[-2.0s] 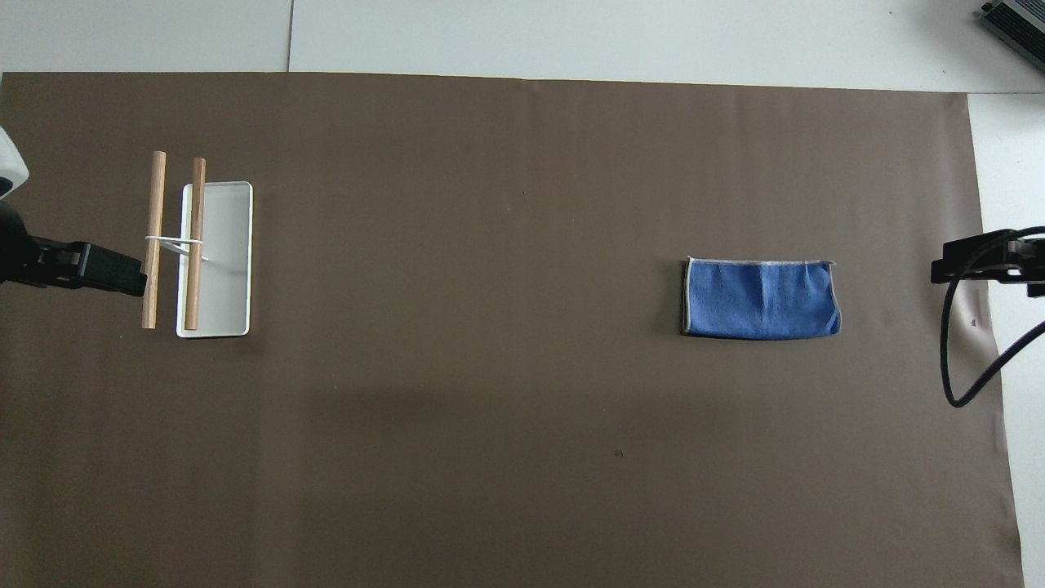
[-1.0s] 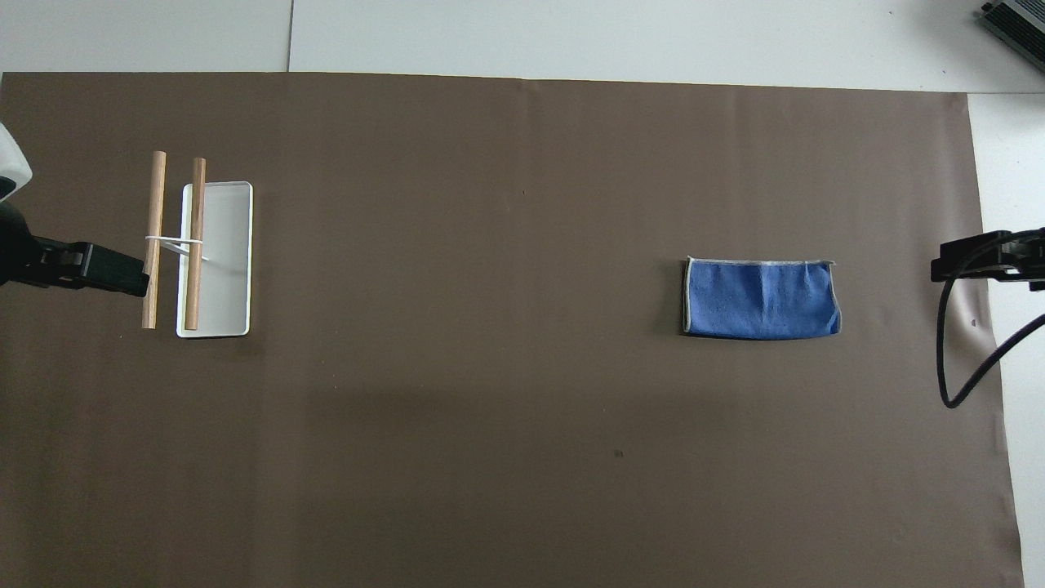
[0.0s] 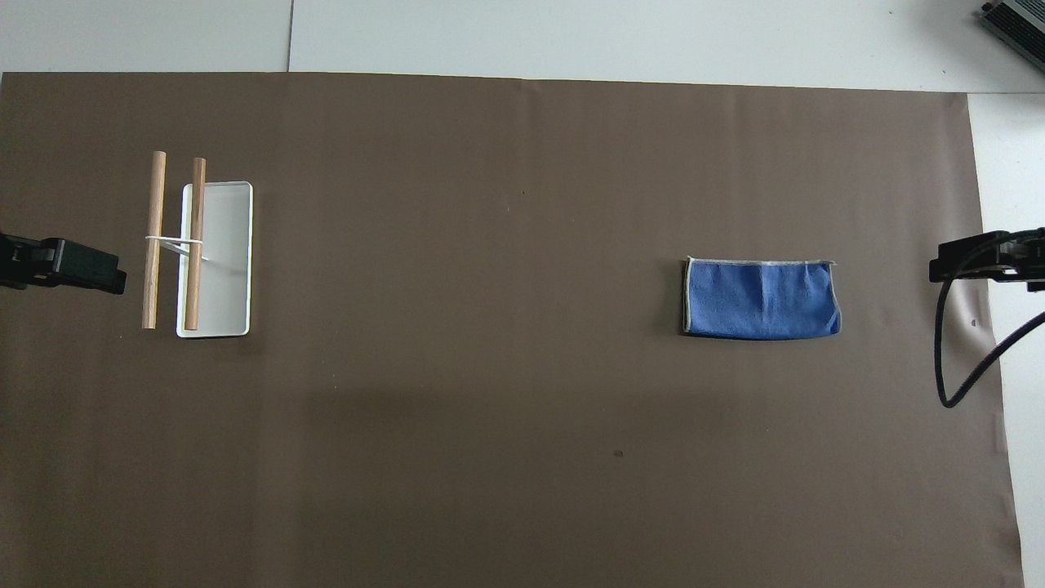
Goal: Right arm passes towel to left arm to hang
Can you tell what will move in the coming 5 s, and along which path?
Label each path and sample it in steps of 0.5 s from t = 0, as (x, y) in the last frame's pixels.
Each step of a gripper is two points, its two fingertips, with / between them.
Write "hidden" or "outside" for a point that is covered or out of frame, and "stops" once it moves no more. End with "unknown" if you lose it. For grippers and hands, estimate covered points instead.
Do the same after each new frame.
blue towel: (761, 299) (761, 299) (761, 299) (761, 299) (761, 298) (760, 296) (757, 290) (745, 271) (712, 234) (615, 217) (527, 203)
robot's left gripper: (115, 282)/(23, 278) (115, 282)/(23, 278) (115, 282)/(23, 278) (115, 282)/(23, 278) (115, 282)/(24, 278) (115, 282)/(24, 278) (115, 282)/(24, 278) (115, 282)/(24, 278) (115, 282)/(24, 278) (116, 282)/(24, 278) (132, 270)/(41, 267)
robot's right gripper: (1029, 279)/(937, 270) (950, 266)/(871, 259) (840, 264)/(778, 260) (809, 287)/(753, 287) (789, 285)/(734, 288) (778, 286)/(731, 291) (757, 285)/(752, 286) (760, 266)/(757, 266) (728, 224)/(726, 224) (633, 209)/(631, 208) (545, 190)/(545, 188)

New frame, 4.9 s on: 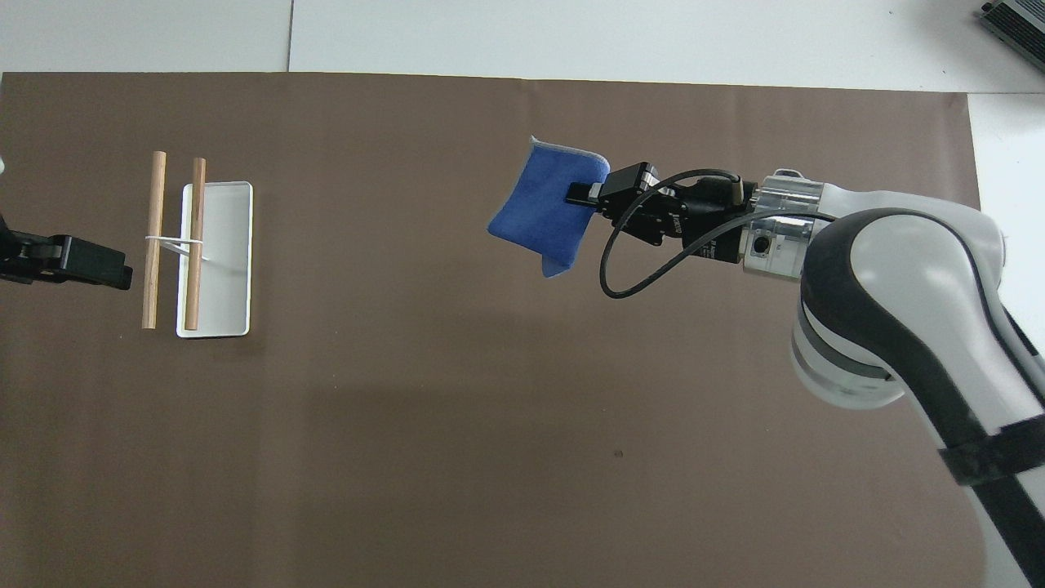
blue towel: (547, 203) (472, 203) (462, 206) (462, 206) (465, 204) (469, 199) (456, 194) (380, 188) (287, 186) (206, 213) (169, 226)
robot's left gripper: (122, 277)/(30, 272) (216, 230)/(140, 256) (323, 189)/(281, 257) (399, 177)/(387, 257) (427, 161)/(432, 236) (433, 175)/(434, 185) (426, 172)/(426, 174) (366, 150)/(367, 152) (253, 137)/(254, 139) (157, 168)/(158, 170) (70, 191)/(71, 192)
robot's right gripper: (567, 194)/(566, 192) (496, 193)/(496, 191) (486, 196)/(485, 193) (486, 195)/(486, 193) (490, 193)/(489, 191) (492, 191)/(492, 189) (504, 189)/(502, 173) (573, 204)/(545, 166) (689, 193)/(634, 179) (801, 214)/(724, 209) (944, 243)/(851, 224)

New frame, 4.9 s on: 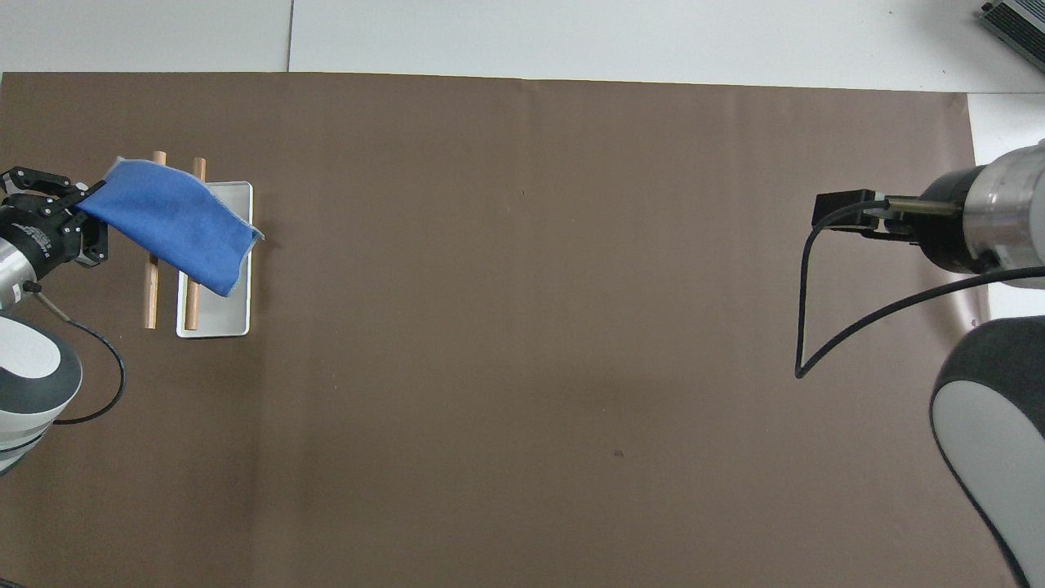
robot's left gripper: (94, 185)/(96, 187) (62, 212)/(64, 214) (51, 210)/(78, 233) outside/(43, 264) (12, 192)/(38, 254) (79, 140)/(75, 198) (124, 105)/(94, 153) (192, 142)/(124, 159) (187, 180)/(99, 178) (179, 234)/(88, 222) (158, 266)/(65, 257)
robot's right gripper: (915, 232)/(825, 217) (1004, 265)/(907, 254) (979, 273)/(891, 258) (987, 273)/(898, 257) (988, 272)/(899, 256) (1002, 271)/(913, 255) (1003, 276)/(914, 261) (1007, 285)/(916, 277) stops

